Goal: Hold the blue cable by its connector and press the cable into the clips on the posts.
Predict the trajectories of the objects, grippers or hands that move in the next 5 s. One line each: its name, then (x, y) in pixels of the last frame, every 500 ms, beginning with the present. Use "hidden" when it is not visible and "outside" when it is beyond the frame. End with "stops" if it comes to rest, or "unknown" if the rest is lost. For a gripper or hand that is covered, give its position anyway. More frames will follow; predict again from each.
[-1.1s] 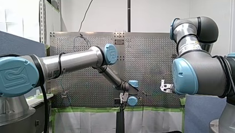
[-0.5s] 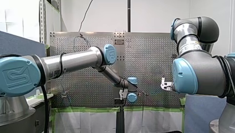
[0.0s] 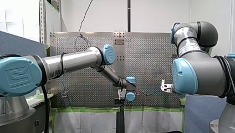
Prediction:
robot's left gripper: (132, 89) (133, 91) (136, 92) (139, 97) (146, 94) (146, 95) (145, 95) (144, 97) (142, 91) (132, 89) (128, 87)
robot's right gripper: (167, 88) (166, 88) (166, 89) (165, 89) (165, 89) (165, 89) (165, 89) (164, 89) (163, 89) (162, 89) (161, 90)

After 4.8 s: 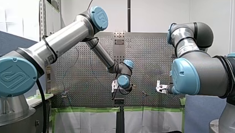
robot's left gripper: (130, 88) (125, 87) (122, 82) (120, 77) (118, 71) (114, 65) (107, 78) (103, 86) stops
robot's right gripper: (161, 89) (160, 90) (160, 90) (160, 90) (160, 88) (161, 81) (162, 75) stops

